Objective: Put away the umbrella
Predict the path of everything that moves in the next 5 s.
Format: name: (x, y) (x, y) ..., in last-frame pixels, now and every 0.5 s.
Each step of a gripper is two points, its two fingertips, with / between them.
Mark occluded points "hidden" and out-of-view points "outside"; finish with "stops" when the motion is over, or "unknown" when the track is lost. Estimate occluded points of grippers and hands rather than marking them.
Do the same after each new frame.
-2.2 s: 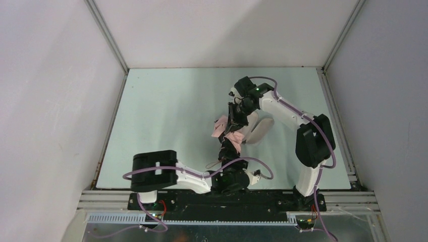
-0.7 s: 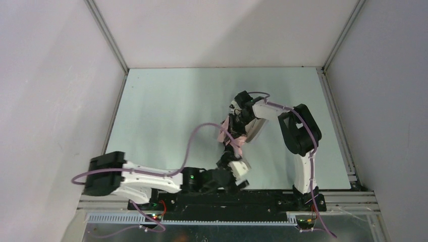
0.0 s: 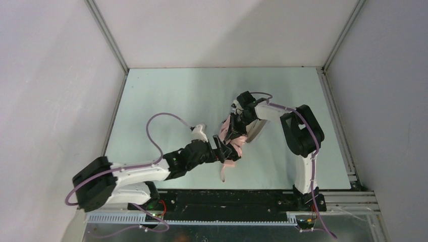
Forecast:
pink and black folding umbrella: (232, 140) (232, 140) (232, 135) (236, 134) (236, 137) (239, 137) (237, 137) (231, 137) (234, 139) (238, 142) (241, 144)
beige clamshell umbrella case: (251, 126) (253, 126) (260, 127) (264, 130) (264, 131) (266, 130) (266, 130) stops
robot's left gripper: (215, 152)/(230, 150) (223, 153)/(238, 155) (231, 149)/(231, 149) (225, 147)/(227, 149) (225, 147)/(226, 149) (233, 150)/(234, 151) (232, 151)/(233, 152) (225, 152)/(227, 154) (231, 157)/(234, 158) (236, 159)/(239, 161) (237, 159)/(240, 161)
robot's right gripper: (227, 140)/(227, 140) (227, 139)/(227, 139) (231, 135)/(231, 135) (234, 136)/(234, 136) (234, 138)/(234, 138) (234, 142)/(234, 142) (229, 141)/(229, 141) (225, 138)/(225, 138) (230, 139)/(230, 139) (233, 142)/(233, 142) (235, 143)/(235, 143)

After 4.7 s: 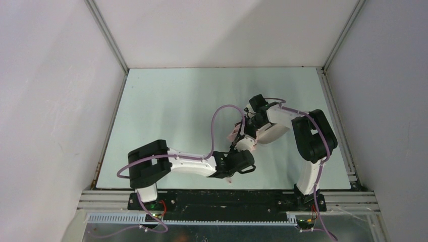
beige clamshell umbrella case: (270, 130) (270, 130) (270, 130) (270, 129) (270, 128) (271, 128) (271, 128) (272, 126) (274, 124) stops
robot's left gripper: (237, 159)/(240, 161) (235, 161)/(246, 167) (229, 152)/(244, 159) (218, 157)/(234, 158) (223, 155)/(240, 157) (218, 148)/(236, 152) (224, 156)/(241, 155) (233, 153)/(247, 155) (244, 151)/(244, 151) (234, 150)/(234, 150) (237, 152)/(237, 152)
robot's right gripper: (235, 142)/(235, 142) (235, 143)/(235, 143) (234, 142)/(234, 142) (234, 142)/(234, 142) (237, 141)/(237, 141) (239, 140)/(239, 140) (239, 140)/(239, 140) (240, 140)/(240, 140) (244, 139)/(244, 139) (241, 140)/(241, 140) (240, 146)/(240, 146)

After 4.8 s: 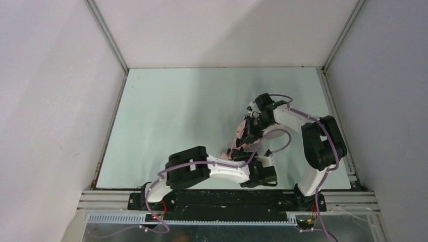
pink and black folding umbrella: (243, 141) (245, 143) (245, 144) (244, 143) (244, 144) (247, 146) (249, 148) (249, 146) (247, 141) stops
robot's left gripper: (235, 152)/(235, 152) (239, 154)/(239, 154) (240, 154)/(240, 154) (239, 155)/(239, 155) (239, 155)/(239, 155) (246, 163)/(246, 163) (246, 162)/(246, 162) (242, 157)/(245, 164) (243, 152)/(249, 160) (235, 146)/(245, 158) (218, 131)/(232, 138)
robot's right gripper: (240, 144)/(240, 144) (240, 148)/(240, 148) (239, 147)/(239, 147) (233, 148)/(233, 148) (230, 149)/(230, 149) (225, 143)/(231, 147) (223, 135)/(235, 140) (243, 121)/(256, 125) (253, 127)/(265, 132) (262, 136)/(273, 141) (267, 150)/(275, 157)

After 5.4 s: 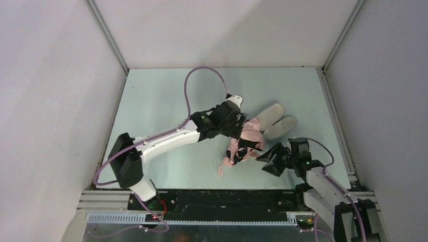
pink and black folding umbrella: (245, 142) (245, 142) (246, 143) (246, 143) (248, 144) (249, 144) (243, 147) (238, 150) stops
robot's left gripper: (225, 126)/(240, 132) (235, 131)/(250, 136) (237, 134)/(251, 138) (240, 137)/(250, 139) (243, 136)/(247, 136) (244, 136)/(248, 136) (239, 137)/(242, 137) (228, 142)/(231, 141) (227, 142)/(230, 141) (213, 146)/(229, 139) (205, 144)/(224, 140)
robot's right gripper: (257, 159)/(263, 168) (258, 154)/(259, 165) (258, 150)/(258, 160) (257, 150)/(257, 150) (261, 146)/(261, 146) (257, 146)/(257, 146) (244, 142)/(244, 142) (234, 146)/(234, 146) (229, 148)/(229, 148) (232, 147)/(232, 147) (233, 147)/(233, 147)

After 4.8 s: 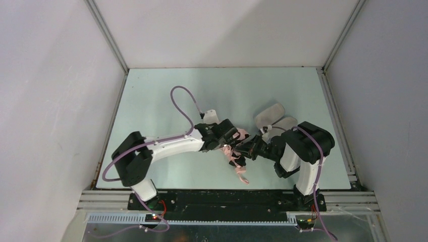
pink and black folding umbrella: (235, 150) (235, 148) (234, 146) (234, 145) (236, 149) (238, 155) (239, 159) (237, 155) (234, 153) (231, 152) (231, 151)
robot's left gripper: (209, 145)/(227, 139) (197, 137)/(216, 140) (215, 138)/(220, 157) (227, 138)/(223, 155) (228, 147)/(228, 147) (230, 158)/(230, 158) (232, 163)/(232, 163) (231, 160)/(231, 160) (232, 161)/(232, 161) (234, 157)/(234, 157) (234, 152)/(234, 152)

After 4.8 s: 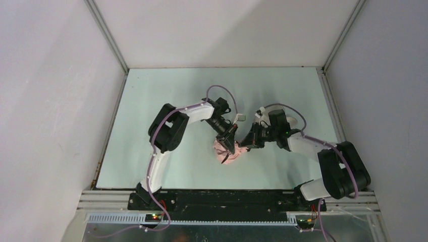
pink and black folding umbrella: (231, 151) (230, 150) (230, 150) (230, 149) (231, 148) (231, 145) stops
robot's left gripper: (234, 153)/(234, 153) (232, 150)/(232, 150) (232, 150)/(232, 150) (232, 149)/(232, 149) (231, 148)/(231, 148) (231, 147)/(231, 147) (227, 142)/(227, 142) (227, 142)/(227, 142) (227, 142)/(227, 142) (226, 142)/(228, 142) (218, 122)/(229, 126)
robot's right gripper: (239, 146)/(239, 146) (238, 147)/(238, 147) (240, 149)/(240, 149) (237, 151)/(237, 151) (239, 150)/(239, 150) (239, 151)/(240, 151) (242, 159)/(244, 160) (242, 144)/(243, 144) (243, 147)/(243, 147) (240, 140)/(252, 145) (234, 140)/(245, 151)

